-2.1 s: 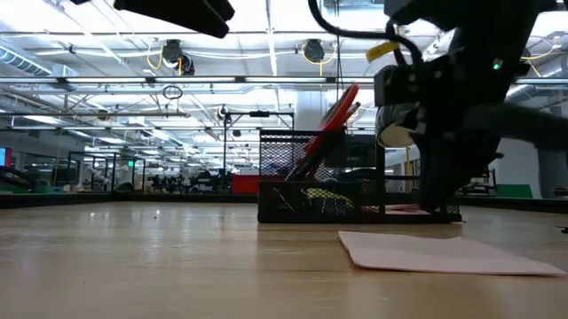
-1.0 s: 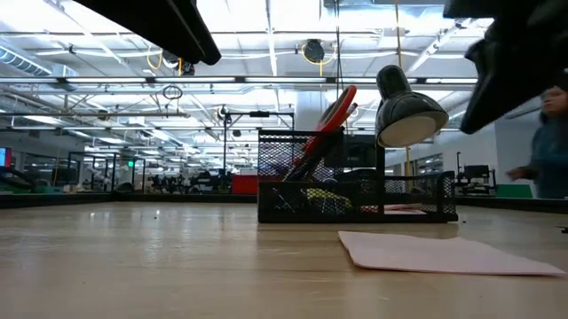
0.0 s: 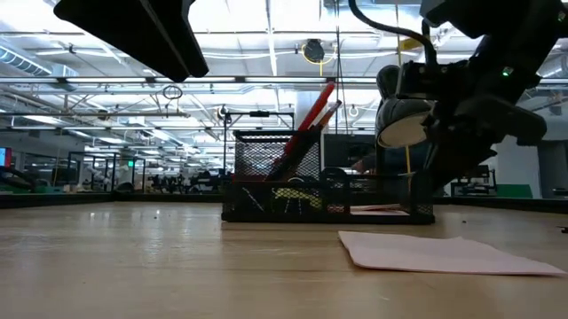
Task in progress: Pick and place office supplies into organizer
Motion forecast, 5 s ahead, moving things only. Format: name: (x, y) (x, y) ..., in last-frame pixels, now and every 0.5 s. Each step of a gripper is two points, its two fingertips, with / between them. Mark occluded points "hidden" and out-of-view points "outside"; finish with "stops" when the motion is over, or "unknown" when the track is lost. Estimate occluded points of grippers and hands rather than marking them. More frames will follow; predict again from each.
pink sticky note: (435, 253) (435, 253) (435, 253) (425, 256) (417, 258) (412, 235) (369, 183) (327, 130) (316, 121) (321, 56) (337, 39)
robot's left gripper: (210, 78)/(188, 81) (205, 81)/(168, 78) (260, 214)/(196, 278) (305, 238)/(238, 302) (339, 280)/outside (350, 292)/outside (320, 275)/(319, 277) (290, 122)/(290, 123) (297, 107)/(297, 107) (304, 34)/(304, 34) (324, 25)/(324, 25)
robot's right gripper: (417, 199)/(417, 199) (492, 218)/(492, 218) (491, 103)/(491, 103) (473, 263)/(472, 263) (448, 263)/(447, 263) (444, 261)/(443, 261) (430, 257)/(429, 257) (425, 247)/(424, 247) (422, 245)/(421, 245) (459, 238)/(458, 238) (467, 96)/(465, 97)

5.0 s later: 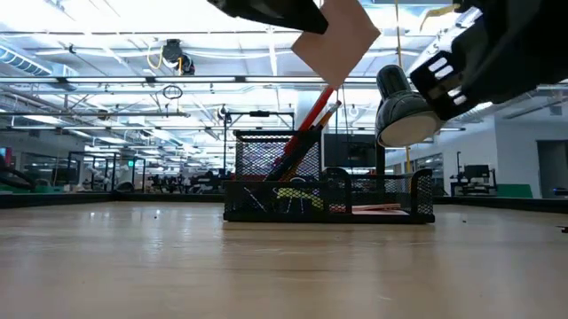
pink sticky note: (337, 39) (349, 9) (368, 60) (386, 111) (390, 136) (376, 144) (365, 160) (367, 181) (376, 203) (377, 207) (377, 207)
robot's left gripper: (324, 25)/(324, 25) outside (414, 25)/(414, 25) (386, 111)/(386, 111) (374, 130)/(374, 130) (365, 136)/(365, 136) (364, 149)/(364, 149) (359, 171)/(359, 171) (363, 188)/(372, 200) (395, 161)/(406, 178) (401, 23)/(404, 22)
robot's right gripper: (467, 96)/(465, 97) outside outside outside outside outside outside outside outside outside outside

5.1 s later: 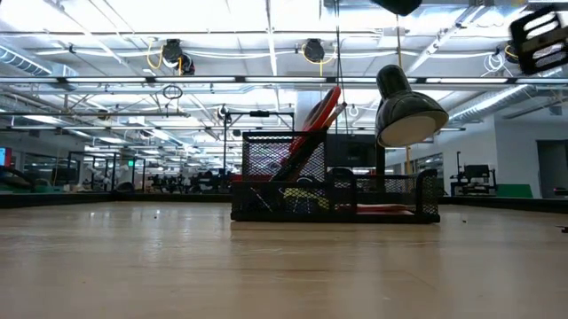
robot's left gripper: (407, 15)/(408, 15) outside outside outside outside (366, 22)/(366, 22) (383, 19)/(384, 19) outside (363, 11)/(363, 11) outside (240, 19)/(240, 19)
robot's right gripper: outside (538, 49)/(538, 49) (497, 43)/(497, 43) (463, 125)/(463, 125) (433, 180)/(433, 180) (423, 186)/(423, 186) (418, 183)/(418, 183) (422, 88)/(422, 88) (430, 37)/(430, 37) (411, 59)/(411, 59) (430, 54)/(430, 54)

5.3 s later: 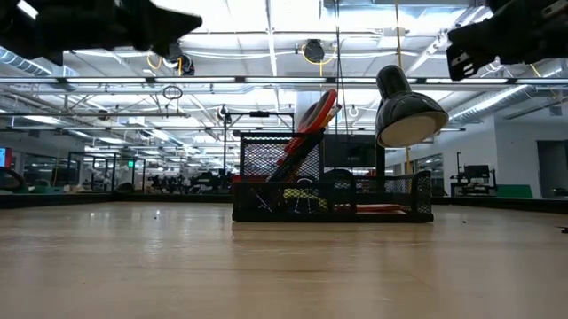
robot's left gripper: (204, 18)/(204, 18) (186, 35)/(186, 35) (185, 57)/(184, 55) stops
robot's right gripper: (450, 41)/(450, 41) (460, 45)/(460, 45) (469, 52)/(469, 52) (471, 44)/(471, 44) stops

